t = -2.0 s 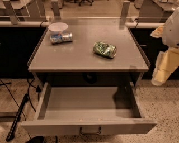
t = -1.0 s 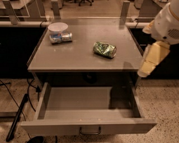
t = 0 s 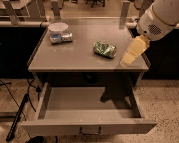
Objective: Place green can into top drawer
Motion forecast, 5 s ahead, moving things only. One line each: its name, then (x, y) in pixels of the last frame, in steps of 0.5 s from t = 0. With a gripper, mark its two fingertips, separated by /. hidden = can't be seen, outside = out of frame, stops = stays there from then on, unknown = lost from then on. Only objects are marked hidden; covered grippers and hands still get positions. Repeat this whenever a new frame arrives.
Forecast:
gripper with yellow fingers: (123, 65)/(138, 28) (117, 63)/(133, 30) (108, 61)/(123, 31) (101, 59)/(117, 33) (98, 59)/(114, 34) (97, 58)/(112, 35) (95, 57)/(110, 36) (96, 59)/(110, 38) (97, 58)/(108, 42) (100, 56)/(107, 45) (101, 55)/(108, 43)

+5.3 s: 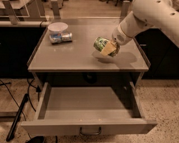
green can: (107, 47) (113, 49) (113, 50) (120, 55) (122, 66) (115, 77) (112, 81) (109, 87) (106, 93) (103, 98) (99, 102)
gripper with yellow fingers: (103, 54)/(110, 42) (110, 57)/(116, 42) (110, 58)/(116, 43) (118, 64)/(122, 46) (118, 77)/(122, 58) (112, 87)/(114, 69) (109, 91)/(111, 73) (107, 96)/(108, 79) (104, 102)/(106, 85) (102, 107)/(102, 92) (98, 111)/(99, 95)

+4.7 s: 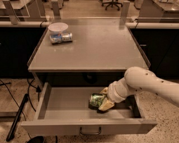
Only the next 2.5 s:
green can: (101, 101) (98, 102) (96, 104) (95, 103) (94, 103) (93, 103)
gripper with yellow fingers: (100, 109)/(101, 94) (97, 111)/(98, 96) (94, 112)/(95, 97) (93, 111)/(94, 96) (93, 111)/(93, 96) (92, 111)/(93, 96)

